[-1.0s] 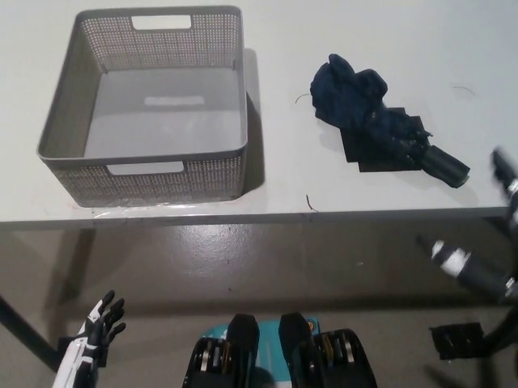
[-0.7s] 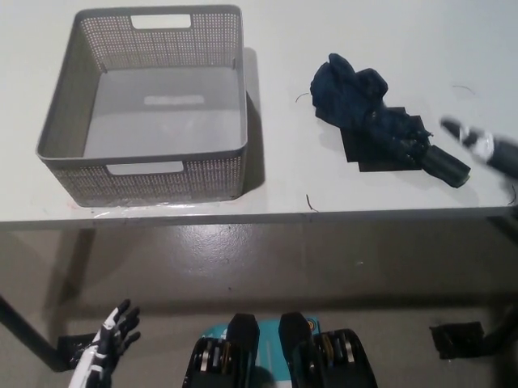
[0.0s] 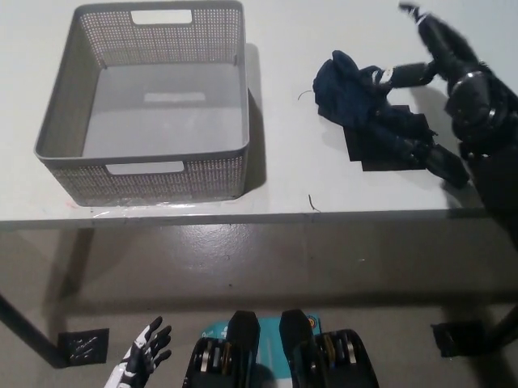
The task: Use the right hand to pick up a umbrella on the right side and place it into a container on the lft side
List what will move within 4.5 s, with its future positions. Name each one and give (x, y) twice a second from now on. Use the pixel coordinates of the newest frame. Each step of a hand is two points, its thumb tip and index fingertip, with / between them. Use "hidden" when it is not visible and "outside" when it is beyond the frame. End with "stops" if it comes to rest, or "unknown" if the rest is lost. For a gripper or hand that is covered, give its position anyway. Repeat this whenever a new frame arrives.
dark blue folded umbrella: (381, 121) (381, 121) (382, 129) (384, 121) (318, 46) hidden (125, 40) (131, 94) (142, 107) (146, 112)
left robot hand: (160, 318)/(170, 327) (163, 322)/(173, 331) (169, 323)/(179, 331) (169, 324)/(178, 332) (169, 325)/(178, 333) (173, 325)/(181, 334) (177, 323)/(186, 333) (178, 321)/(187, 330) (180, 321)/(189, 330) (180, 326)/(189, 335)
right robot hand: (362, 79)/(401, 6) (362, 156)/(384, 97) (364, 167)/(380, 119) (372, 151)/(378, 109) (296, 69)/(308, 40) (163, 17)/(178, 0) (106, 65)/(112, 13) (142, 106)/(142, 25) (162, 83)/(182, 7) (234, 138)/(263, 62)

